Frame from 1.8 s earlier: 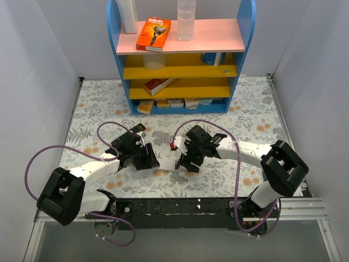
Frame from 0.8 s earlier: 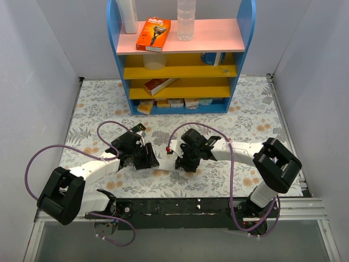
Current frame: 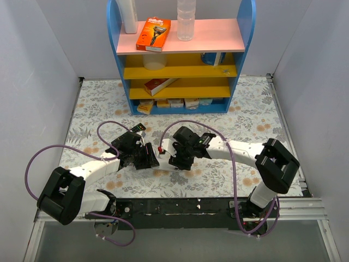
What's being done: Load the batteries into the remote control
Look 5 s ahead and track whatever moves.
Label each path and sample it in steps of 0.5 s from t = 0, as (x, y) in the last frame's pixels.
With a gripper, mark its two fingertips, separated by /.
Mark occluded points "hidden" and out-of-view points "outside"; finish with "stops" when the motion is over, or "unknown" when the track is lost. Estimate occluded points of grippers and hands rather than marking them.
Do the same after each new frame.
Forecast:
robot's right gripper: (180, 168)/(181, 159) (180, 171)/(182, 161) (179, 170)/(181, 160) (179, 170)/(180, 160) (178, 171)/(180, 160) (176, 162)/(179, 153) (180, 157)/(182, 151) (179, 159)/(182, 154) stops

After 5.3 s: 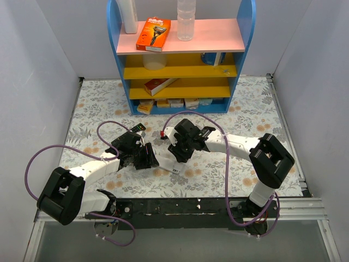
robot's left gripper: (150, 166)/(158, 164) (150, 166)/(158, 164) (150, 167)/(158, 164) (150, 167)/(158, 164) (150, 167)/(157, 164) (154, 167)/(159, 166) (163, 173)/(166, 173) (166, 174)/(168, 174) (169, 174)/(171, 174) stops
robot's right gripper: (178, 161)/(180, 156) (177, 162)/(179, 158) (178, 165)/(180, 161) stops

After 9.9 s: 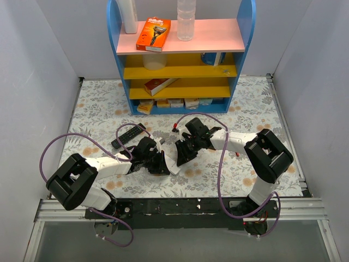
white remote control: (167, 163) (167, 163) (167, 163) (167, 163) (167, 163) (167, 163) (167, 163) (167, 163) (166, 163) (169, 164) (175, 166)
robot's left gripper: (169, 173)/(170, 173) (169, 173)/(170, 173) (169, 173)/(170, 173) (169, 173)/(170, 173) (169, 173)/(170, 173) (165, 169)/(168, 169) (149, 159)/(156, 157) (148, 147)/(156, 145) (150, 151)/(158, 148) (154, 158)/(160, 156) (158, 168)/(164, 166)
robot's right gripper: (177, 164)/(179, 163) (177, 164)/(178, 163) (177, 165)/(178, 163) (177, 164)/(179, 162) (177, 165)/(179, 163) (175, 158)/(178, 155) (176, 159)/(180, 156) (176, 163)/(179, 161) (176, 166)/(179, 164) (175, 163)/(179, 159) (179, 153)/(189, 149)

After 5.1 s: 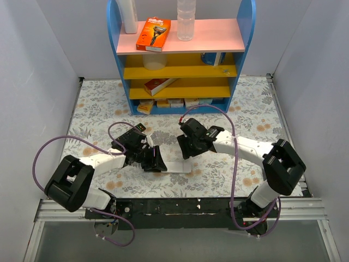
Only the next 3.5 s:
robot's left gripper: (160, 170)/(166, 169) (158, 170)/(166, 168) (161, 169)/(166, 167) (163, 170)/(167, 169) (163, 171)/(168, 170) (148, 152)/(163, 148) (101, 127)/(119, 117) (71, 136)/(88, 123)
robot's right gripper: (184, 157)/(193, 153) (187, 162)/(195, 160) (187, 166)/(194, 164) (187, 166)/(191, 165) (187, 165)/(190, 165) (194, 139)/(209, 138) (236, 116)/(256, 122) (251, 121)/(273, 126)

